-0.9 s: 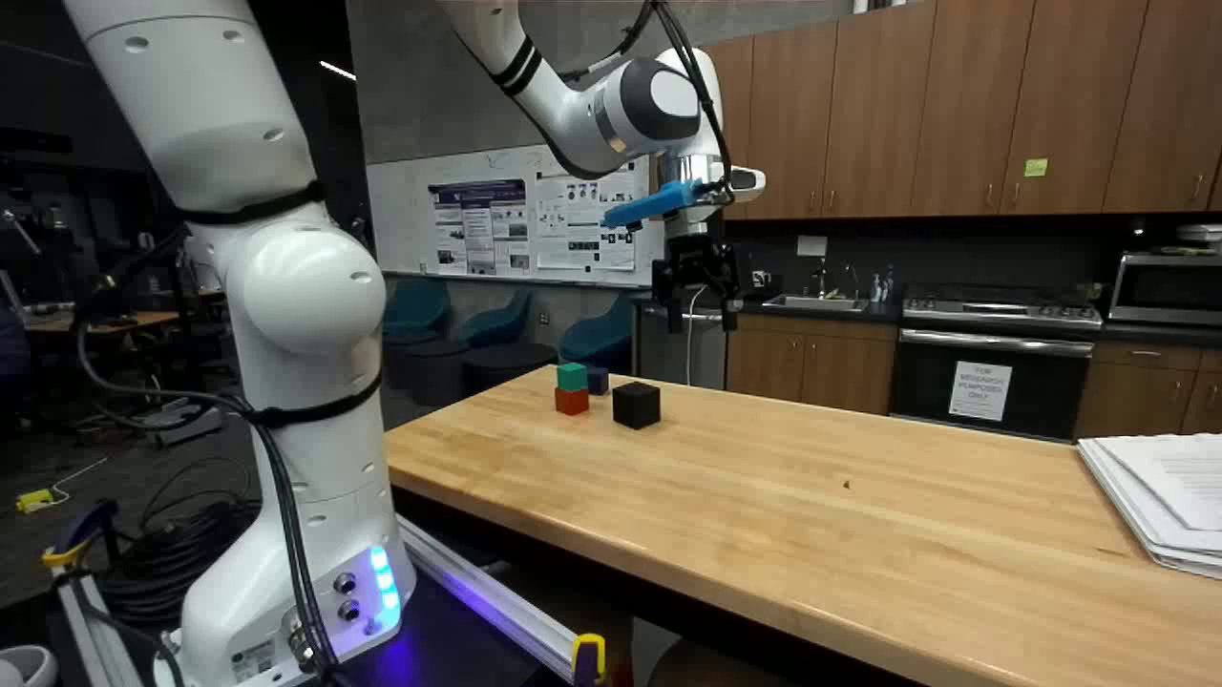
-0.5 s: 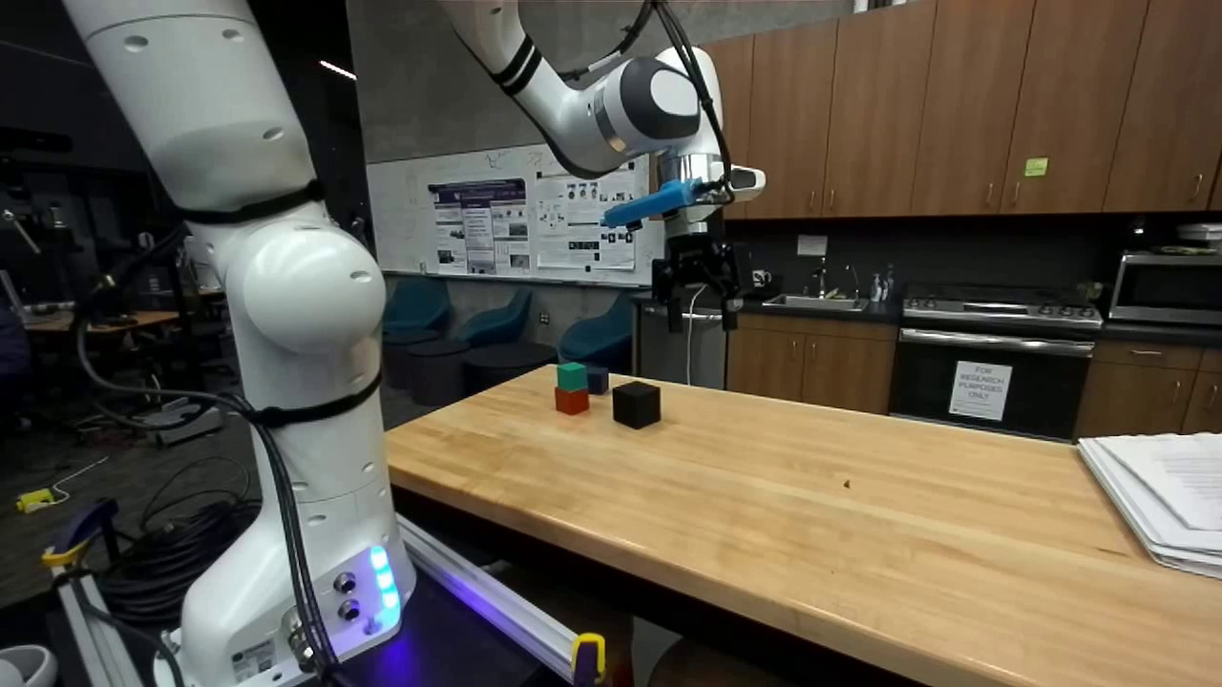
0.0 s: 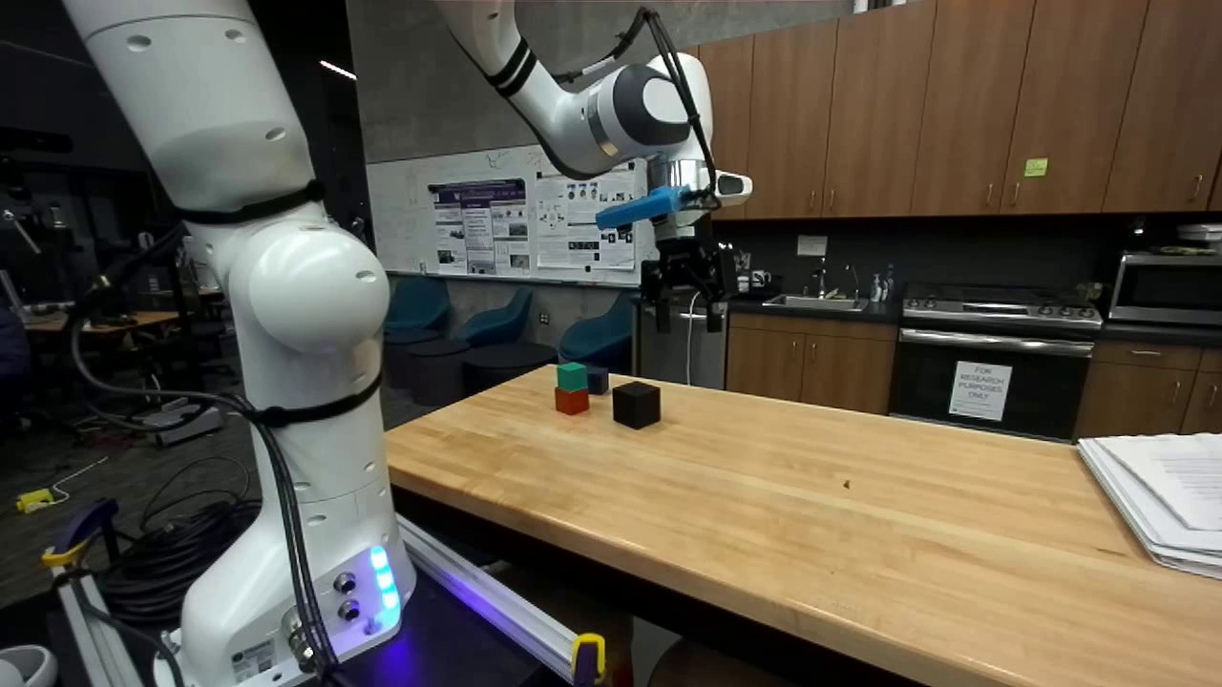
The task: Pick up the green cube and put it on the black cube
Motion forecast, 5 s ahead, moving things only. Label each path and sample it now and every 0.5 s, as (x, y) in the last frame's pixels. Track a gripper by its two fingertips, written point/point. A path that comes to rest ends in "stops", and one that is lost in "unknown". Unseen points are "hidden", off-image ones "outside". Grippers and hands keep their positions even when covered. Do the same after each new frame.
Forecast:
green cube: (573, 378) (573, 378) (573, 378) (573, 378) (573, 378) (573, 378) (573, 378) (573, 377) (577, 372) (609, 357) (643, 352)
gripper: (714, 335)/(666, 335) (657, 340)/(617, 336) (608, 348)/(576, 342) (583, 355)/(555, 348) (560, 360)/(535, 350) (569, 365)/(543, 354) (583, 373)/(554, 364) (583, 386)/(563, 381) (585, 380)/(569, 377) (618, 365)/(602, 361) (653, 360)/(636, 357)

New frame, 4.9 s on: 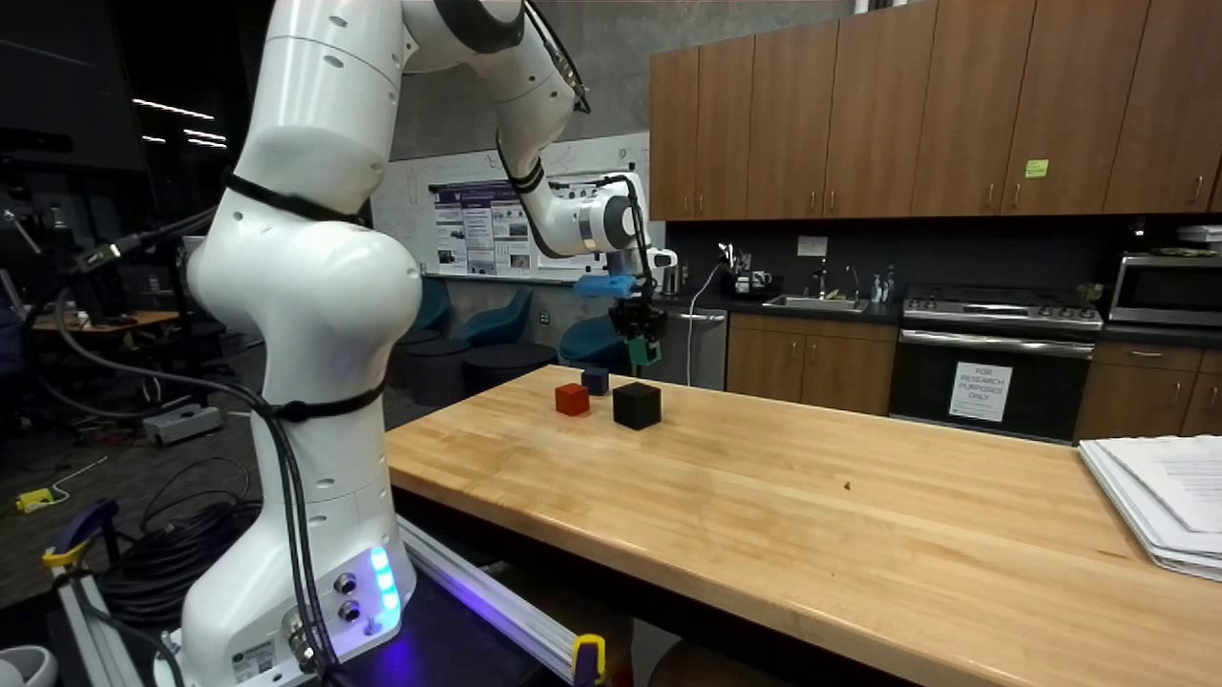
green cube: (644, 351) (642, 360) (641, 369) (639, 376) stops
gripper: (650, 358)/(634, 356) (651, 369)/(635, 367) (651, 378)/(634, 375) (647, 386)/(630, 383) (642, 387)/(625, 382) (643, 391)/(617, 384) (652, 379)/(618, 372) (643, 357)/(608, 352) (623, 325)/(587, 322) (609, 302)/(571, 301) (607, 277)/(566, 280)

